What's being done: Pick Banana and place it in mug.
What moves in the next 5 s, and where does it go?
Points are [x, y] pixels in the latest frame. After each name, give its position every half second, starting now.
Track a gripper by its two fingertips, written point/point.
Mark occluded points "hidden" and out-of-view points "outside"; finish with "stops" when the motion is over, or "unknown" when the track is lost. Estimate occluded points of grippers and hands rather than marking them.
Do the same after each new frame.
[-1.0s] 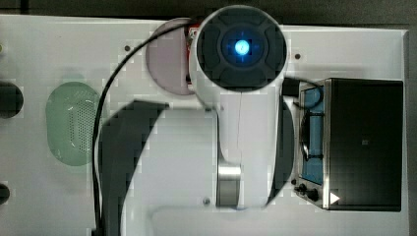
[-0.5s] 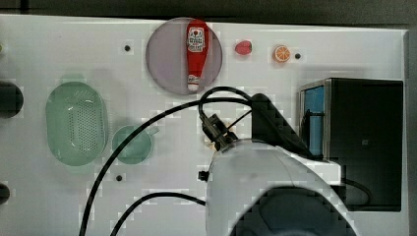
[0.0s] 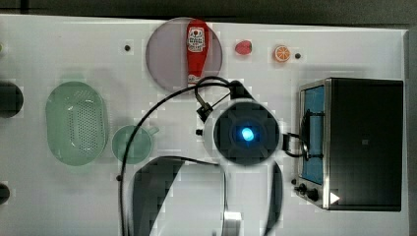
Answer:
peeled yellow banana: hidden hidden hidden hidden hidden hidden hidden [164, 159] [132, 155] [129, 149] hidden
gripper: [232, 152]/[209, 122] [230, 166]/[207, 149] [232, 148]/[209, 135] [224, 146]/[209, 138] [222, 142]/[211, 137] [229, 137]/[216, 130] [223, 125]/[206, 118] [155, 148]/[138, 146] [128, 159]/[113, 155] [128, 158]/[115, 154] [146, 163]/[123, 152]

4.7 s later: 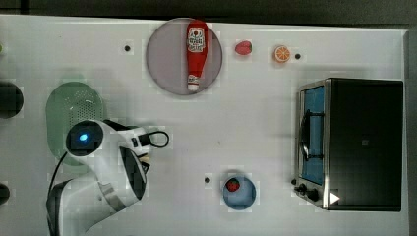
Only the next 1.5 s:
gripper: [140, 167]/[125, 160] [143, 156]/[117, 142] [160, 150]/[133, 131] [215, 144]/[187, 107]

